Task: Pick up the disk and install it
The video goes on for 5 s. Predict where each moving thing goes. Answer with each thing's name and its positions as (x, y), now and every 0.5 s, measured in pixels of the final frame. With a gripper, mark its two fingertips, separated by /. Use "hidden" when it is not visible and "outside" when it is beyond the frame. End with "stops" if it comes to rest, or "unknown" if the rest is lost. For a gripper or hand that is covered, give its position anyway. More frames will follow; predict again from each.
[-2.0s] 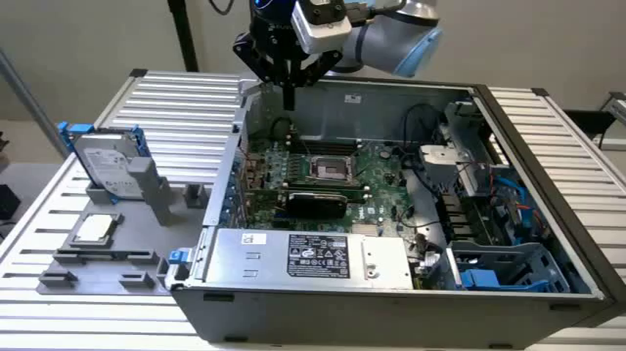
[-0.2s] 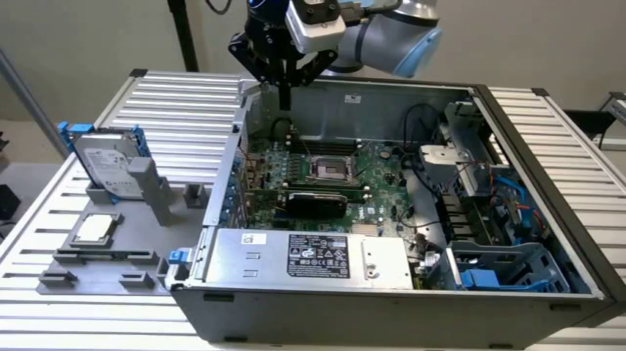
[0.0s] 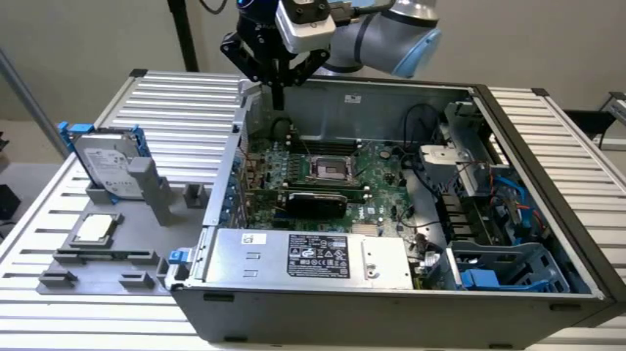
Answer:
gripper: (280, 105)/(280, 105) (264, 104)/(263, 104) (247, 103)/(247, 103) (230, 102)/(230, 102) (214, 101)/(213, 101) (197, 100)/(196, 100) (180, 99)/(179, 99) (163, 97)/(163, 97) (147, 95)/(146, 95) (130, 93)/(130, 93) (114, 93)/(113, 92)

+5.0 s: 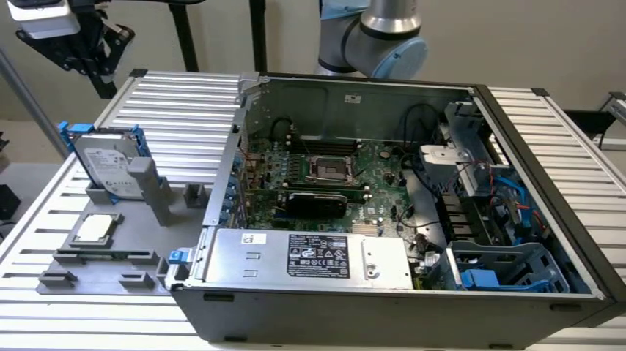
gripper: (114, 93)/(113, 92) (97, 92)/(97, 92) (80, 92)/(80, 92) (66, 92)/(66, 92) stops

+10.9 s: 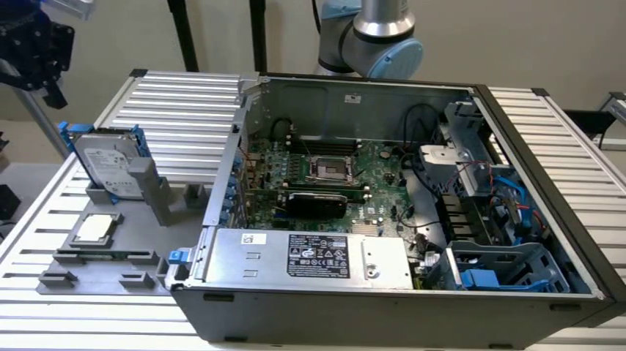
gripper: (59, 102)/(59, 102) (59, 102)/(59, 103) (59, 103)/(58, 104) (59, 105)/(59, 105) (59, 106)/(59, 106) (60, 106)/(60, 106) (61, 106)/(61, 106) (62, 105)/(62, 106) (63, 105)/(63, 106) (67, 101)/(61, 110) (71, 98)/(61, 114)

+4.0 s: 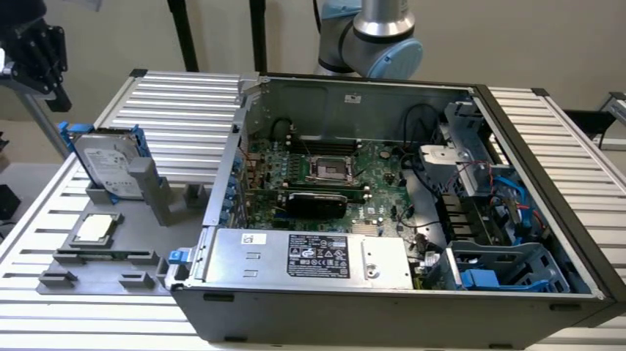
gripper: (63, 105)/(63, 106) (67, 101)/(61, 110) (71, 98)/(61, 114) (77, 100)/(65, 118) (82, 104)/(71, 122) (85, 106)/(73, 128) (88, 111)/(76, 133) (90, 116)/(79, 138) (93, 121)/(82, 142) (95, 125)/(84, 146) (96, 126)/(85, 147)

